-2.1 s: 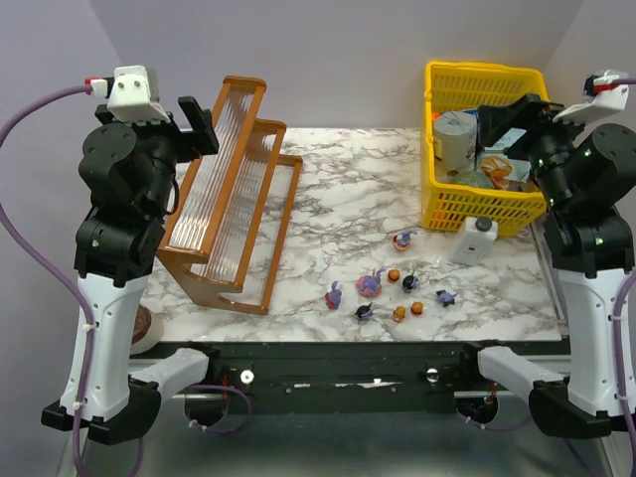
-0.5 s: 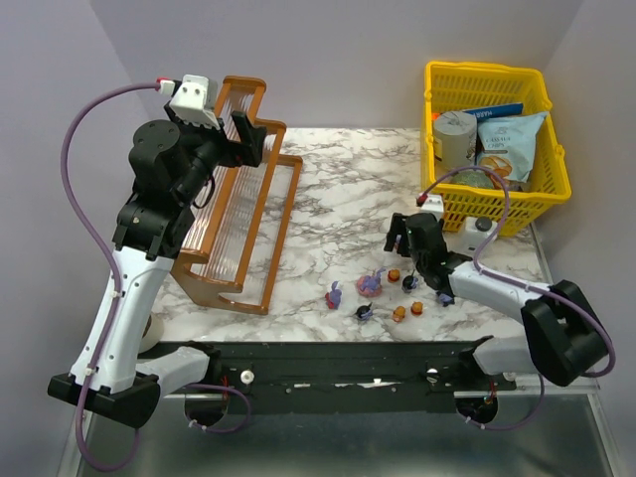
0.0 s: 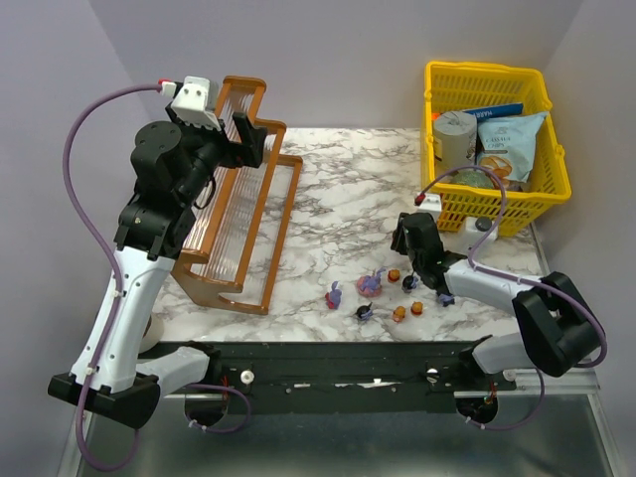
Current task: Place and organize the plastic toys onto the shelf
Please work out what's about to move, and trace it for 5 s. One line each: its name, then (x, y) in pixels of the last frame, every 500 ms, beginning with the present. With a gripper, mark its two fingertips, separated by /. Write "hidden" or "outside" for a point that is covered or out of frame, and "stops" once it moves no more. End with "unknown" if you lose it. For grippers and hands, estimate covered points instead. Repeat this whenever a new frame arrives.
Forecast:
purple bunny toy in orange cup: hidden hidden (338, 216) (266, 236) (234, 249) (233, 252) (231, 254) (231, 253) hidden (231, 247) (231, 247)
robot's left gripper: (225, 120)/(266, 128) (219, 129)/(260, 136) (201, 148)/(244, 151) (188, 164)/(231, 162) (186, 166)/(229, 162) (180, 168)/(223, 163) (180, 168)/(223, 163) (180, 168)/(223, 163) (180, 168)/(223, 163) (183, 170)/(226, 166) (202, 174)/(242, 174)
robot's right gripper: (396, 232)/(409, 234) (385, 219)/(398, 219) (333, 207)/(344, 201) (257, 241)/(265, 229) (226, 256)/(233, 244) (222, 259)/(229, 247) (222, 257)/(229, 245) (221, 256)/(233, 238) (218, 258)/(237, 232) (238, 242)/(262, 214) (317, 279)/(336, 269)

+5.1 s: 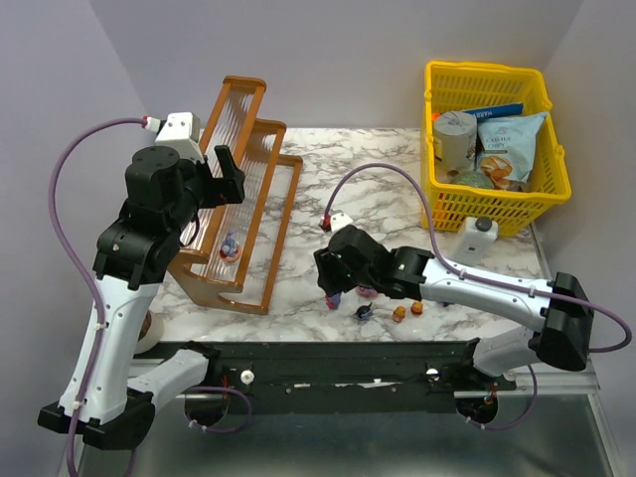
purple bunny toy with red strawberry: (333, 295) (333, 295) (333, 295) (318, 268) (286, 235) (259, 212) (251, 197) (249, 193) stops
robot's left gripper: (203, 174)/(243, 173) (206, 178)/(245, 177) (206, 180)/(246, 179) (206, 182)/(246, 181) (204, 182)/(244, 181) (201, 182)/(241, 180) (191, 181)/(232, 176) (177, 186)/(219, 178) stops
robot's right gripper: (319, 281)/(337, 272) (330, 293)/(342, 289) (337, 293)/(337, 293) (325, 272)/(325, 272) (283, 220)/(283, 220) (266, 213)/(266, 213) (251, 194)/(251, 194) (249, 195)/(249, 195) (252, 194)/(252, 194) (250, 195)/(256, 194) (246, 195)/(257, 194)

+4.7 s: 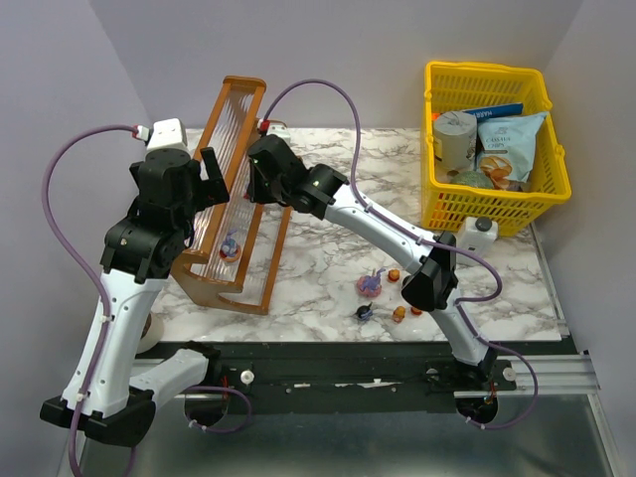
robot's left gripper: (175, 187)/(217, 178) (176, 186)/(218, 178) (199, 182)/(239, 179) (254, 182)/(290, 192) (338, 250)/(359, 269) (369, 276)/(381, 291) (377, 273)/(385, 281) (374, 267)/(374, 267) (347, 199)/(347, 199) (298, 129)/(298, 129) (273, 125)/(273, 125)
robot's right gripper: (248, 193)/(255, 192) (251, 203)/(268, 201) (326, 222)/(352, 220) (358, 268)/(382, 270) (406, 253)/(430, 263) (437, 250)/(462, 262) (442, 250)/(466, 263) (443, 251)/(468, 263) (441, 247)/(466, 259) (437, 244)/(462, 255) (430, 242)/(454, 251)

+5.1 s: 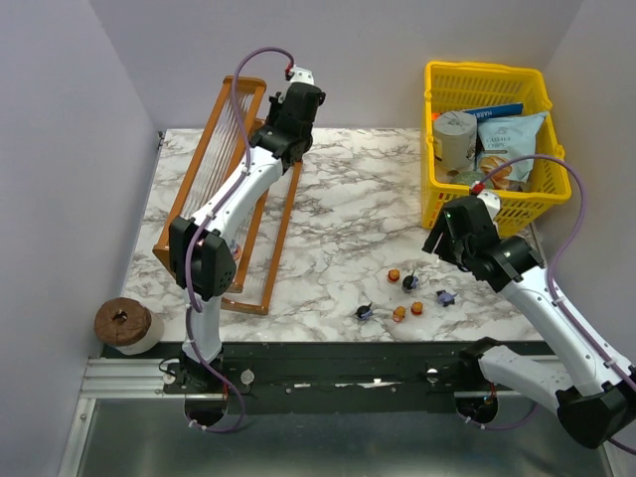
robot's left gripper: (269, 124)/(269, 124) (263, 127)/(263, 127) (263, 131)/(263, 131) (259, 131)/(263, 132) (255, 127)/(265, 129) (259, 128)/(277, 131) (277, 142)/(312, 153) (333, 238)/(358, 262) (366, 292)/(378, 314) (360, 299)/(372, 318) (360, 306)/(366, 316)

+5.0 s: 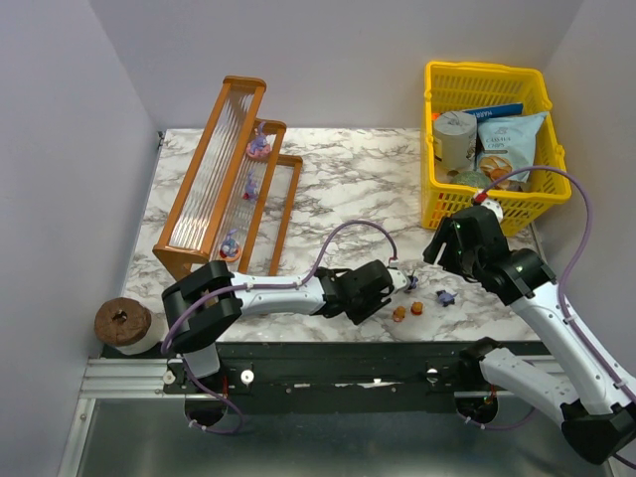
robot's left gripper: (360, 306)/(366, 316) (349, 290)/(356, 298) (296, 266)/(306, 271) (263, 271)/(273, 273) (255, 272)/(265, 274) (253, 275)/(263, 277) (255, 275)/(265, 277) (254, 275)/(266, 277) (254, 274)/(268, 276) (253, 273)/(270, 276) (252, 268)/(273, 271)

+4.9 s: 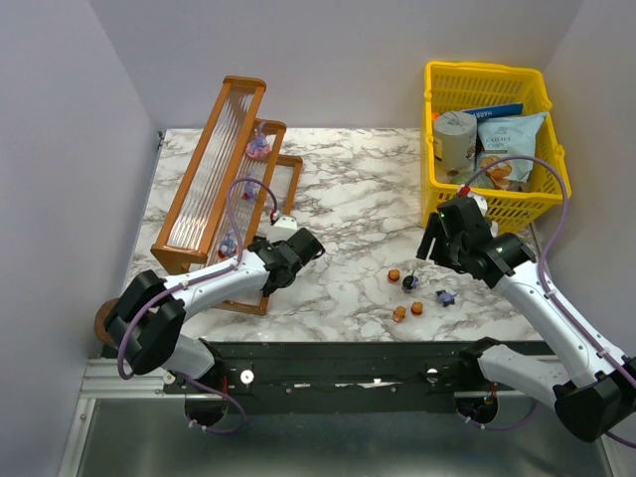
robot's left gripper: (253, 269)/(273, 272) (254, 266)/(275, 269) (285, 254)/(308, 263) (377, 258)/(395, 275) (411, 278)/(424, 295) (407, 275)/(420, 291) (406, 281)/(414, 290) (402, 277)/(411, 287) (383, 243)/(393, 252) (317, 235)/(326, 244) (294, 224)/(302, 233)
robot's right gripper: (421, 250)/(448, 258) (421, 250)/(447, 258) (420, 249)/(446, 257) (450, 238)/(478, 250) (475, 236)/(504, 251) (481, 243)/(508, 259) (481, 245)/(509, 261) (481, 245)/(509, 262) (474, 241)/(501, 257) (466, 238)/(493, 253) (464, 242)/(492, 256)

